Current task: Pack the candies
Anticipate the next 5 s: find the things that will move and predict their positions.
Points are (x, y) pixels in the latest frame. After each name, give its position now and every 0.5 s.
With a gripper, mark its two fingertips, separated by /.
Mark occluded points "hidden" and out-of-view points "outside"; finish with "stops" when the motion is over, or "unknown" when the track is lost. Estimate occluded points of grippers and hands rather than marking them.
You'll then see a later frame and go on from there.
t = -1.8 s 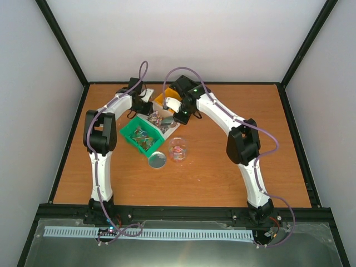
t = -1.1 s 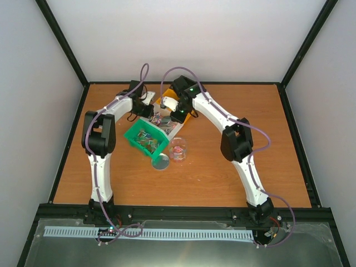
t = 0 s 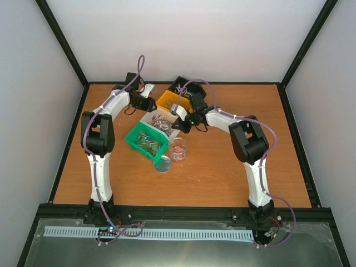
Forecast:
metal scoop: (170, 126) (172, 126) (172, 123) (175, 122) (185, 130) (194, 138) (197, 138) (196, 138) (194, 137) (193, 136) (187, 128)
robot's left gripper: (150, 107)/(156, 109) (147, 104)/(156, 106) (143, 103)/(152, 105) (141, 105)/(151, 106) (141, 106)/(151, 107) (140, 108)/(150, 110) (139, 111)/(150, 113) (139, 111)/(150, 113) (139, 113)/(149, 114) (139, 115)/(149, 118) (144, 114)/(154, 118)
robot's right gripper: (172, 128)/(173, 127) (175, 127)/(176, 126) (177, 125)/(177, 124) (182, 124)/(183, 123) (195, 127)/(196, 126) (202, 139)/(203, 137) (206, 138)/(206, 136) (204, 139)/(204, 137) (202, 136)/(202, 135) (201, 135)/(201, 134) (196, 127)/(196, 126)

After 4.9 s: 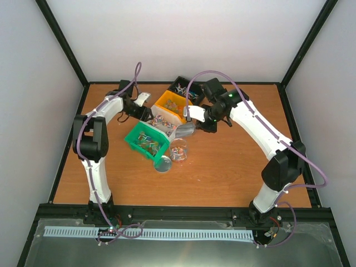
green candy bin: (147, 141) (147, 141) (147, 141) (147, 141) (147, 141) (146, 141) (146, 141) (149, 140) (149, 138) (150, 136) (151, 135)
white candy bin: (161, 123) (161, 123) (161, 123) (161, 123) (161, 123) (161, 123) (161, 123) (162, 121) (160, 119) (161, 116) (161, 115)
yellow candy bin: (175, 106) (175, 106) (175, 106) (175, 106) (175, 106) (175, 106) (175, 106) (174, 104) (172, 101) stops
black candy bin: (187, 91) (187, 91) (187, 91) (187, 91) (187, 91) (187, 91) (187, 91) (183, 88) (181, 86) stops
metal scoop: (189, 129) (171, 122) (160, 133) (159, 141) (161, 144) (158, 142) (153, 139) (150, 137) (152, 136) (153, 134) (155, 131)
robot's left gripper: (143, 114)/(153, 118) (137, 114)/(147, 117) (132, 125)/(143, 129) (131, 128)/(142, 131) (130, 127)/(141, 130) (130, 127)/(141, 130) (134, 130)/(139, 131) (138, 132)/(140, 132) (139, 130)/(140, 131) (138, 128)/(139, 128) (138, 127)/(139, 127)
robot's right gripper: (197, 128)/(197, 127) (180, 120)/(181, 119) (168, 131)/(168, 130) (165, 139)/(165, 138) (166, 141)/(167, 140) (161, 141)/(162, 140) (158, 137)/(159, 137) (155, 137)/(155, 137) (158, 138)/(159, 137) (159, 135)/(160, 134) (162, 131)/(162, 130)

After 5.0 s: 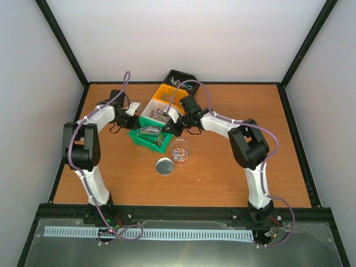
metal scoop: (155, 131) (160, 131) (164, 127) (166, 122) (182, 125) (192, 134) (199, 136) (200, 137) (198, 133) (195, 126) (193, 120)
robot's left gripper: (138, 127)/(139, 127) (138, 126)/(139, 126) (138, 126)/(139, 126) (137, 125)/(140, 126) (136, 125)/(142, 126) (132, 120)/(146, 123) (130, 114)/(145, 118) stops
robot's right gripper: (162, 130)/(163, 130) (168, 131)/(168, 130) (172, 127)/(173, 127) (175, 124)/(175, 123) (192, 125)/(192, 124) (203, 135)/(203, 133) (209, 136)/(209, 134) (210, 137)/(210, 136) (209, 137)/(209, 136) (209, 136)/(209, 134) (202, 122)/(202, 121)

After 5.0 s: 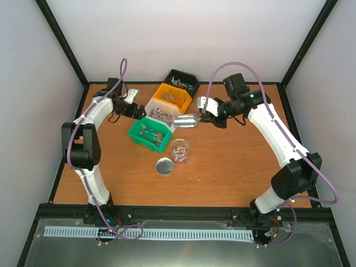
green candy bin: (150, 134) (150, 134) (150, 134) (150, 134) (150, 134) (150, 134) (154, 141) (152, 139) (149, 136) (145, 134) (145, 133)
metal scoop: (192, 120) (187, 110) (213, 115) (215, 124) (217, 127) stops
robot's left gripper: (130, 112)/(145, 115) (129, 110)/(145, 113) (127, 108)/(144, 112) (128, 106)/(144, 112) (131, 109)/(145, 117) (138, 130)/(146, 142) (157, 152)/(154, 165) (150, 150)/(149, 159) (137, 133)/(139, 143) (136, 137)/(135, 154) (157, 164)/(151, 175)
robot's right gripper: (201, 121)/(201, 119) (196, 111)/(196, 110) (216, 118)/(217, 117) (218, 128)/(219, 127) (216, 131)/(220, 129) (211, 122)/(222, 113) (210, 122)/(222, 113) (210, 123)/(222, 114) stops

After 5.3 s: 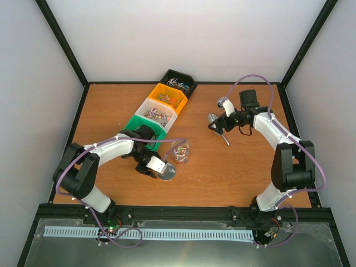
round metal lid: (166, 171) (164, 172) (161, 171) (159, 167) (168, 162) (176, 160) (179, 160) (180, 156) (179, 152) (177, 143) (178, 142)
robot's left gripper: (161, 169)/(156, 178) (159, 173)/(155, 179) (154, 175)/(152, 178) (155, 173)/(154, 175) (162, 173)/(162, 173) (171, 166)/(171, 166) (175, 163)/(175, 163) (177, 161)/(177, 161) (175, 148)/(172, 151) (153, 105)/(162, 122) (152, 105)/(164, 120)
robot's right gripper: (209, 127)/(220, 118) (210, 128)/(221, 119) (211, 127)/(219, 117) (210, 119)/(217, 109) (207, 118)/(212, 106) (199, 153)/(195, 136) (192, 156)/(188, 144) (189, 154)/(187, 148) (188, 151)/(188, 148) (185, 138)/(185, 137) (186, 141)/(187, 141)

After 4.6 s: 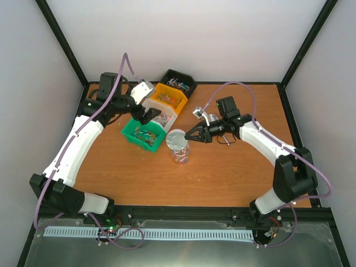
round metal lid: (177, 140) (179, 142) (179, 143) (179, 145) stops
robot's left gripper: (148, 95)/(161, 113) (155, 112)/(165, 128) (163, 136)/(169, 150) (166, 140)/(170, 151) (168, 146)/(171, 155) (168, 147)/(171, 156) (170, 148)/(173, 156) (171, 146)/(174, 154) stops

